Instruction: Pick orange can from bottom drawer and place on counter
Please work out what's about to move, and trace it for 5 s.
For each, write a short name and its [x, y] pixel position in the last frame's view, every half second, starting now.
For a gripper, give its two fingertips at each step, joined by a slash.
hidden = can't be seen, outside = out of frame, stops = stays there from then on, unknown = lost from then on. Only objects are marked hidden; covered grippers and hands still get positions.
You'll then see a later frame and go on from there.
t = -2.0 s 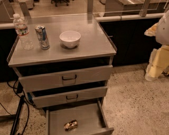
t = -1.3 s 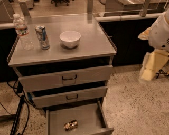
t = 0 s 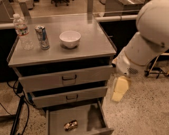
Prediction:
robot gripper with yellow fingers: [114, 102]/[112, 62] [108, 108]/[106, 70] [101, 115]/[101, 77] [94, 120]/[95, 84] [91, 123]/[92, 89] [89, 126]/[91, 92] [87, 126]/[89, 95] [89, 128]/[88, 98] [90, 128]/[88, 99] [89, 128]/[86, 101] [84, 128]/[80, 102]

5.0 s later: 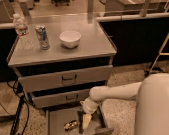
robot gripper with yellow fingers: [84, 128]/[80, 102] [82, 128]/[77, 103] [81, 130]/[76, 105] [78, 131]/[72, 107] [75, 132]/[71, 108] [75, 134]/[72, 111] [77, 134]/[74, 115] [77, 134]/[74, 115] [76, 134]/[73, 113] [75, 133]/[72, 112] [76, 131]/[73, 110]

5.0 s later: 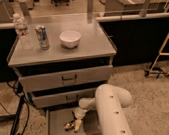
orange can: [71, 126] [71, 126] [71, 125] [71, 125] [71, 125] [71, 125] [72, 122] [73, 124] [74, 123] [78, 121] [81, 122]
robot gripper with yellow fingers: [76, 131]/[73, 110] [75, 131]/[73, 111] [75, 131]/[72, 113] [74, 129]/[72, 117] [73, 128]/[72, 120] [74, 127]/[72, 120] [75, 125]/[73, 118] [76, 127]/[74, 120] [77, 127]/[76, 119] [81, 125]/[79, 118] [84, 126]/[83, 118]

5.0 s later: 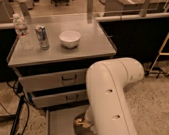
orange can: [81, 122] [86, 119] [91, 116] [95, 113] [96, 110] [97, 107] [97, 105] [99, 97] [102, 90] [104, 88] [106, 81]
robot gripper with yellow fingers: [84, 126]/[83, 118] [89, 124]/[88, 115] [94, 121]/[94, 112] [97, 118]/[98, 109] [98, 116]/[100, 107] [99, 113]/[101, 104] [99, 112]/[102, 102] [101, 103]/[104, 94] [104, 96]/[107, 87] [106, 94]/[109, 84] [108, 87]/[111, 77]

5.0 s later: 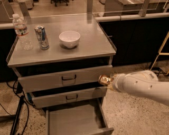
orange can: [106, 81] [110, 74] [113, 67] [116, 62] [116, 58] [113, 52] [105, 45] [104, 43] [102, 39] [100, 37] [98, 37]
robot gripper with yellow fingers: [108, 87]/[111, 77] [112, 81]/[116, 70] [115, 75]/[120, 64] [118, 69]/[123, 58] [117, 66]/[123, 54] [115, 60]/[120, 48] [107, 52]/[112, 40] [107, 51]/[111, 38] [104, 46]/[109, 35] [103, 44]/[107, 33] [101, 43]/[105, 33]

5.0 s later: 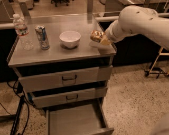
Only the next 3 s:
orange can: [98, 37] [98, 38] [98, 40] [98, 41] [98, 41] [98, 41] [98, 42]
robot gripper with yellow fingers: [101, 43]/[105, 33] [101, 44]/[104, 34] [101, 45]/[104, 36] [101, 46]/[104, 37] [101, 46]/[104, 37] [101, 47]/[104, 37] [101, 49]/[104, 36]

